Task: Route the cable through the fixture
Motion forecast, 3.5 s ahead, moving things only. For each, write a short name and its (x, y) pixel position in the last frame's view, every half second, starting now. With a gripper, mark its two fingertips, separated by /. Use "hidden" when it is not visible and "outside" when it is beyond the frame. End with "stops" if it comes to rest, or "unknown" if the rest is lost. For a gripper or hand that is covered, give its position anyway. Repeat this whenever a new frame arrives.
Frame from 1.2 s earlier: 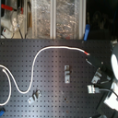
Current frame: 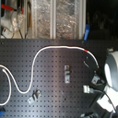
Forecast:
robot's right gripper: (100, 80)/(101, 79) (93, 80)/(94, 79) (90, 75)/(91, 74) (90, 76)/(91, 75) (92, 73)/(93, 72) (94, 73)/(95, 72) (94, 72)/(95, 71) (91, 73)/(92, 72)

